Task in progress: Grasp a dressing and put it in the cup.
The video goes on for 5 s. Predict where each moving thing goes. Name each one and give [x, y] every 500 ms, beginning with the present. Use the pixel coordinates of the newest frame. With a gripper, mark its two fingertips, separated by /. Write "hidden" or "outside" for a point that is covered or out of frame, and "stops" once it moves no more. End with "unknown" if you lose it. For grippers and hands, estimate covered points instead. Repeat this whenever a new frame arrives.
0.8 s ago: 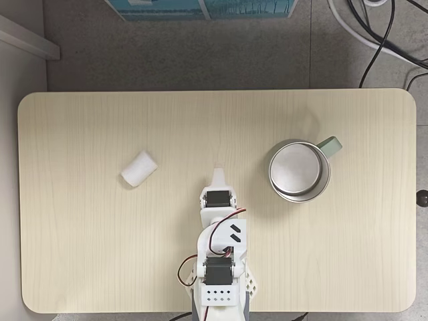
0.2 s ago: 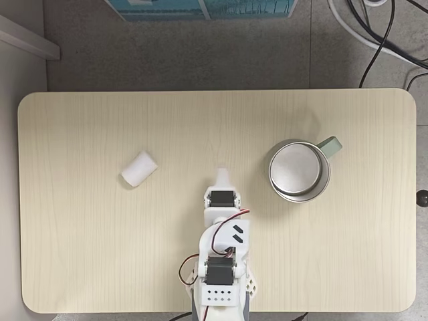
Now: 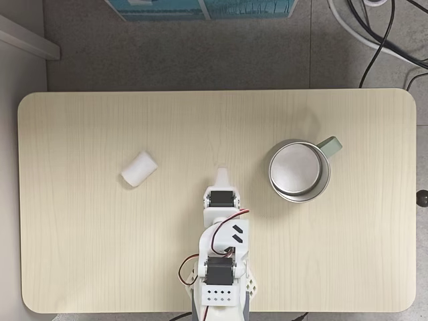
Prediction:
white gauze dressing roll: [139, 169] [139, 169] [139, 169] [139, 169] hidden hidden hidden [202, 156] [234, 158] [274, 160] [314, 162]
white robot gripper: [222, 164]/[222, 168] [221, 165]/[221, 169] [185, 171]/[186, 175] [140, 158]/[152, 182] [133, 158]/[146, 182] [134, 162]/[145, 179] [129, 160]/[139, 176] [185, 150]/[190, 167] [234, 147]/[234, 166] [277, 147]/[273, 167] [320, 146]/[312, 169]

